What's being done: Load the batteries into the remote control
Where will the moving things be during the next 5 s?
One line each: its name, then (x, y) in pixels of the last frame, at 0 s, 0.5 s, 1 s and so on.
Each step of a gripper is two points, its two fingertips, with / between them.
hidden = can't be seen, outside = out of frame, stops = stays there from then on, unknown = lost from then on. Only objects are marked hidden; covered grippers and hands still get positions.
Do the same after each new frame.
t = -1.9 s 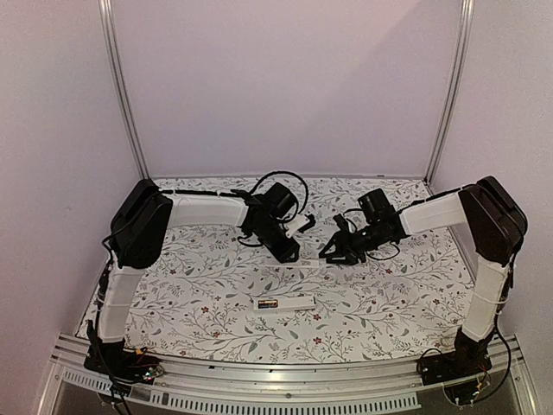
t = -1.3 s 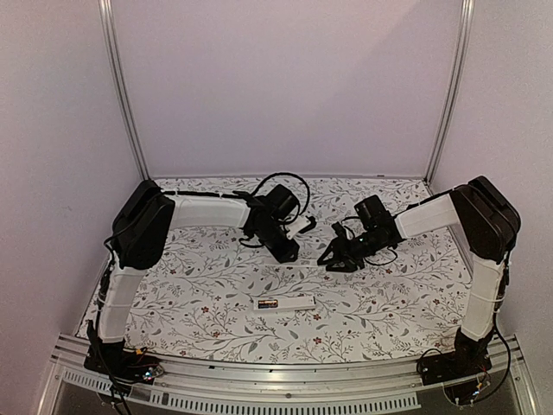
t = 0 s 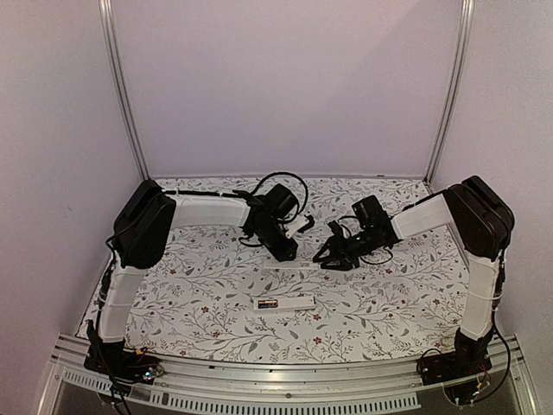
white battery cover: (292, 265) (291, 269) (291, 269) (291, 269) (292, 268) (291, 253) (283, 258) (276, 268) (272, 276) (267, 287) (260, 294)
robot's left gripper: (288, 253)/(293, 259) (260, 237)/(272, 243) (250, 262)/(263, 262) (266, 268)/(276, 266) (265, 267)/(276, 264) (246, 217)/(262, 227) (254, 255)/(259, 277) (251, 274)/(253, 290) (247, 279)/(248, 289) (240, 293)/(241, 303) (236, 297)/(235, 307)
robot's right gripper: (315, 261)/(323, 267) (314, 261)/(321, 266) (316, 265)/(324, 271) (314, 265)/(319, 270) (315, 266)/(316, 267) (318, 246)/(318, 247) (302, 261)/(302, 262) (299, 263)/(299, 263) (297, 261)/(301, 269) (318, 274)/(329, 267) (308, 305)/(315, 285)

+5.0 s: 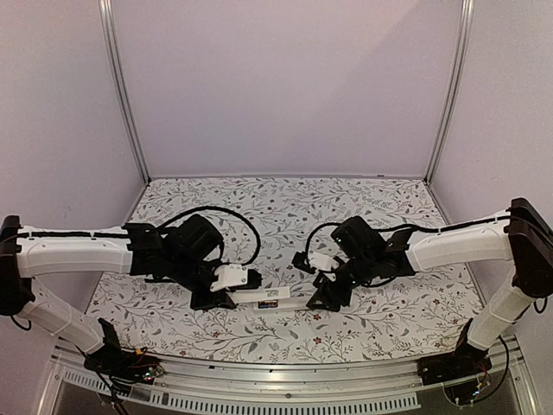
white battery cover: (259, 295) (263, 309) (271, 301) (272, 302) (275, 298) (276, 300) (276, 301) (275, 302) stops
white remote control: (284, 303) (284, 304) (282, 304) (280, 305) (280, 305) (280, 305) (280, 306) (278, 307) (276, 308) stops
robot's left gripper: (235, 297)/(235, 307) (239, 310)/(238, 319) (247, 300)/(247, 309) (248, 302)/(247, 310) (253, 298)/(252, 307) (252, 301)/(251, 309) (253, 303)/(253, 311) (253, 304)/(253, 315) (252, 294)/(251, 315) (229, 244)/(237, 278) (181, 195)/(210, 216)
robot's right gripper: (308, 306)/(315, 285) (311, 311)/(314, 290) (309, 314)/(310, 293) (301, 308)/(302, 289) (300, 308)/(301, 288) (301, 308)/(302, 288) (301, 307)/(302, 288) (301, 308)/(302, 288) (301, 309)/(301, 288) (299, 308)/(298, 286) (293, 308)/(291, 286)

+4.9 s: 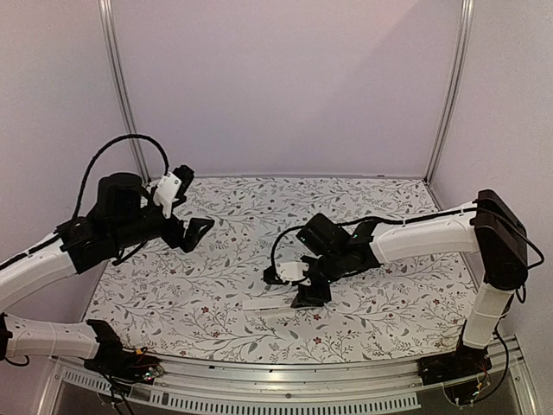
white battery cover: (271, 303) (271, 304) (269, 306) (268, 291) (269, 280) (269, 278) (274, 279) (278, 280) (281, 281) stops
white remote control: (274, 308) (273, 308) (270, 309) (269, 294) (269, 282) (269, 281) (274, 282) (277, 283) (280, 284) stops
robot's left gripper: (186, 200)/(213, 223) (177, 193)/(208, 202) (175, 208)/(208, 209) (190, 232)/(213, 232) (207, 267)/(221, 267) (223, 273)/(234, 274) (236, 271)/(246, 273) (244, 273)/(253, 275) (237, 269)/(252, 273) (233, 261)/(249, 264) (241, 273)/(254, 277)
robot's right gripper: (293, 307)/(291, 286) (295, 319)/(292, 301) (292, 313)/(291, 304) (289, 301)/(291, 292) (289, 292)/(292, 283) (289, 292)/(292, 283) (288, 293)/(292, 282) (288, 293)/(292, 281) (289, 293)/(294, 277) (295, 294)/(301, 276) (297, 296)/(302, 280)

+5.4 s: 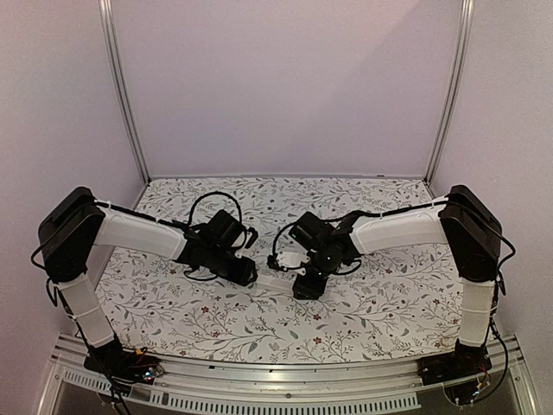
white battery cover: (284, 284) (285, 284) (286, 284) (286, 284) (286, 284) (286, 284) (287, 284) (288, 284) (290, 284) (296, 285) (297, 285)
white remote control: (284, 286) (285, 287) (285, 287) (285, 287) (285, 287) (285, 287) (287, 286) (288, 286) (289, 286) (295, 287) (296, 287)
robot's left gripper: (244, 274)/(256, 278) (229, 261)/(248, 266) (233, 250)/(249, 254) (250, 266)/(261, 270) (253, 268)/(262, 272) (253, 272)/(263, 276) (256, 276)/(264, 280) (258, 277)/(264, 280) (262, 275)/(267, 278) (266, 276)/(271, 279) (262, 276)/(272, 283)
robot's right gripper: (297, 296)/(303, 280) (294, 290)/(302, 268) (304, 249)/(327, 226) (321, 263)/(338, 265) (314, 281)/(327, 286) (310, 286)/(321, 290) (310, 287)/(318, 291) (310, 288)/(317, 291) (310, 290)/(317, 293) (313, 290)/(321, 293) (315, 271)/(332, 271)

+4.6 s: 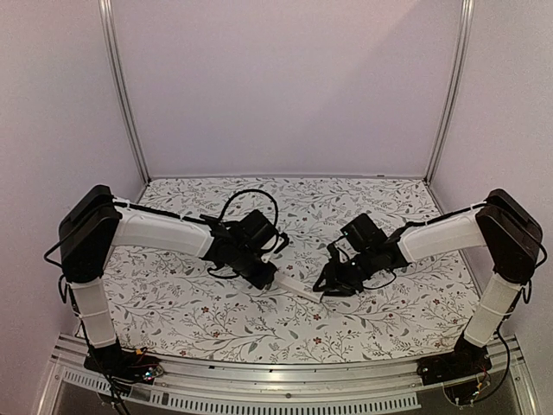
robot's left gripper: (267, 278)/(272, 282) (259, 268)/(269, 274) (245, 263)/(252, 267) (253, 262)/(258, 265) (263, 267)/(266, 270) (271, 273)/(272, 274) (263, 276)/(264, 276) (260, 269)/(261, 269) (271, 277)/(272, 277) (271, 278)/(271, 279) (257, 264)/(264, 271)
robot's right gripper: (314, 289)/(325, 293) (315, 271)/(332, 268) (304, 293)/(319, 280) (312, 302)/(325, 289) (313, 301)/(322, 290) (314, 300)/(320, 292) (315, 300)/(320, 292) (315, 300)/(320, 292) (317, 301)/(322, 294) (317, 302)/(321, 294) (314, 306)/(322, 293)

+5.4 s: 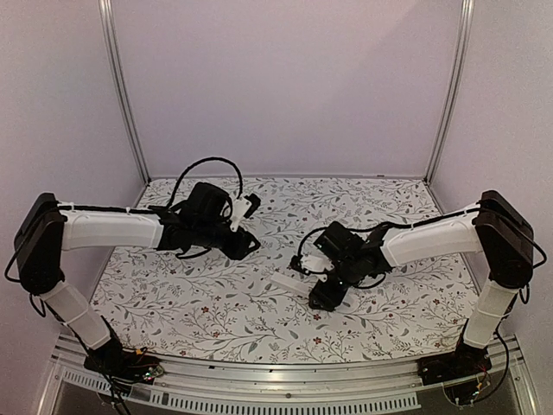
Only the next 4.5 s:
white battery cover: (298, 286) (298, 286) (299, 269) (299, 250) (293, 230) (285, 230) (280, 239) (276, 242) (268, 233) (252, 179)
white remote control: (297, 289) (297, 289) (298, 271) (298, 252) (292, 232) (284, 233) (280, 241) (275, 245) (267, 237) (252, 184)
robot's left gripper: (246, 236)/(258, 245) (236, 224)/(249, 233) (228, 214)/(243, 225) (239, 216)/(252, 242) (261, 241)/(266, 269) (275, 236)/(278, 257) (275, 234)/(277, 247) (272, 235)/(274, 244) (262, 230)/(264, 242) (244, 191)/(252, 200)
robot's right gripper: (310, 306)/(321, 288) (306, 301)/(313, 288) (309, 301)/(313, 294) (306, 261)/(311, 260) (299, 241)/(302, 247) (294, 242)/(296, 250) (289, 250)/(292, 258) (288, 246)/(291, 260) (319, 192)/(326, 223) (341, 193)/(357, 214)

